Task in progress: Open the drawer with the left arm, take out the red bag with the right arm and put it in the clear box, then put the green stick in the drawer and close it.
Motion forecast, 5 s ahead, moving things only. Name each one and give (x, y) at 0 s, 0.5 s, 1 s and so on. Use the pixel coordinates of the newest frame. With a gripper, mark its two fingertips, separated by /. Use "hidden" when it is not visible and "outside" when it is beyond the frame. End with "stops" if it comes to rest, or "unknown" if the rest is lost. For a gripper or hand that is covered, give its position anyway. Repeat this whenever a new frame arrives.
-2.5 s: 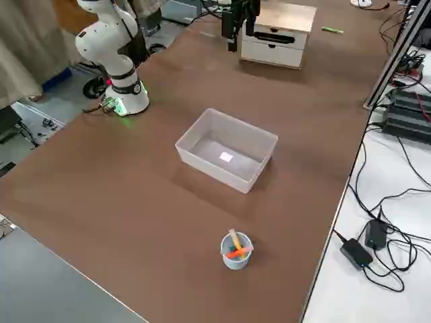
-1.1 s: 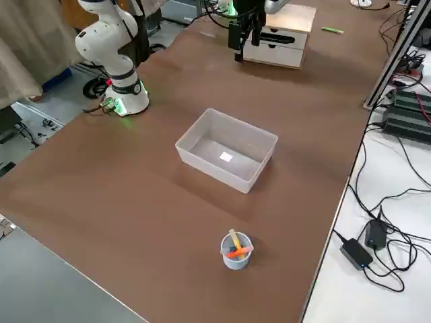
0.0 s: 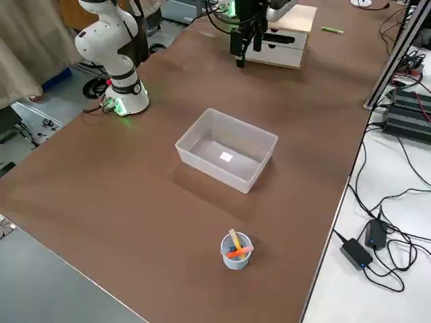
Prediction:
white drawer with black handle: (277, 29) (277, 29) (277, 29) (277, 29) (277, 29) (277, 29) (276, 32) (275, 35) (274, 37) (273, 40) (272, 41)
robot's left gripper: outside (287, 29)/(287, 22) (280, 46)/(281, 37) (277, 44)/(278, 33) (276, 46)/(277, 35) (274, 49)/(276, 37) (274, 48)/(275, 41) (273, 45)/(273, 44) (270, 50)/(270, 49) (269, 52)/(269, 51) (267, 53)/(269, 50)

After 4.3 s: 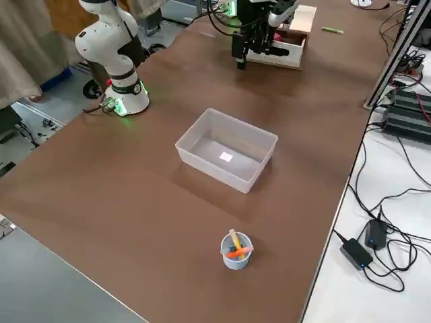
robot's left gripper: (269, 51)/(269, 50) (268, 52)/(269, 51) (261, 55)/(264, 52) (262, 49)/(265, 44) (288, 6)/outside outside outside outside outside (342, 15)/(345, 9) (340, 23)/(343, 17)
robot's right gripper: (242, 67)/(257, 53) (242, 67)/(257, 53) (242, 68)/(257, 53) (243, 68)/(257, 53) (258, 69)/(270, 55) (277, 58)/(298, 50) (270, 44)/(292, 44) (264, 32)/(283, 36) (265, 37)/(282, 40) (260, 40)/(277, 44) (262, 40)/(279, 44)

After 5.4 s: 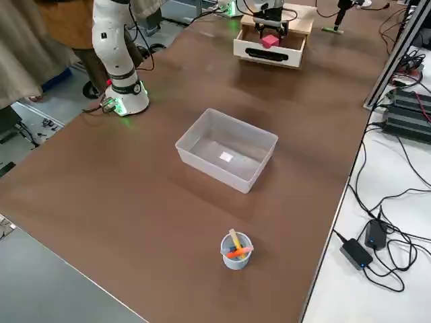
red bag: (270, 43) (270, 43) (270, 43) (269, 43) (269, 43) (268, 43) (266, 42) (271, 38) (277, 33) (279, 47) (270, 76)
green stick: (332, 30) (332, 31) (334, 28) (337, 22) (340, 5) hidden hidden hidden hidden hidden hidden
robot's left gripper: (338, 28)/(341, 22) (333, 31)/(335, 27) (334, 29)/(335, 28) (338, 21)/(339, 20) (341, 1)/outside outside outside outside outside outside (279, 20)/(280, 19)
robot's right gripper: (262, 38)/(279, 41) (262, 38)/(279, 41) (261, 37)/(278, 41) (261, 35)/(277, 40) (260, 36)/(276, 42) (259, 39)/(274, 45) (260, 42)/(273, 47) (265, 42)/(275, 45) (270, 34)/(283, 37) (272, 40)/(285, 42) (259, 88)/(272, 86)

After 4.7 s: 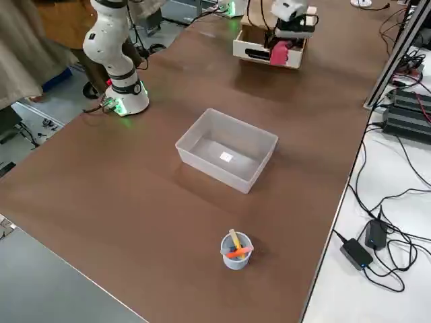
red bag: (279, 53) (264, 91) (248, 130) (235, 161) (233, 163) stops
robot's left gripper: (291, 0)/outside (274, 33)/(275, 31) (275, 35)/(276, 33) (284, 30)/(287, 23) outside outside outside outside outside outside outside
robot's right gripper: (270, 55)/(283, 56) (248, 104)/(260, 100) (237, 143)/(246, 135) (230, 164)/(238, 155) (229, 163)/(242, 149) (247, 152)/(259, 136) (260, 91)/(278, 84) (266, 52)/(285, 48) (265, 60)/(275, 59) (270, 65)/(271, 65) (269, 71)/(269, 71)

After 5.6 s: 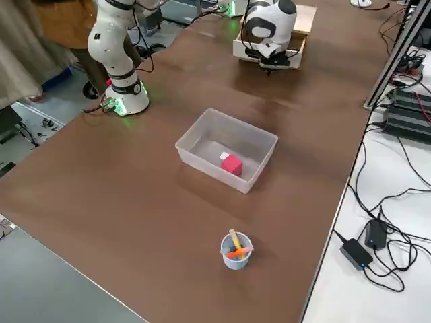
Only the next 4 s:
white drawer with black handle: (271, 44) (273, 37) (276, 31) stops
robot's right gripper: (269, 73)/(269, 73) (268, 66)/(268, 67) (269, 52)/(269, 52) (270, 46)/(271, 46) (273, 47)/(274, 47) (262, 82)/(266, 80) (258, 93)/(271, 80) (251, 74)/(265, 56) (243, 70)/(257, 53)

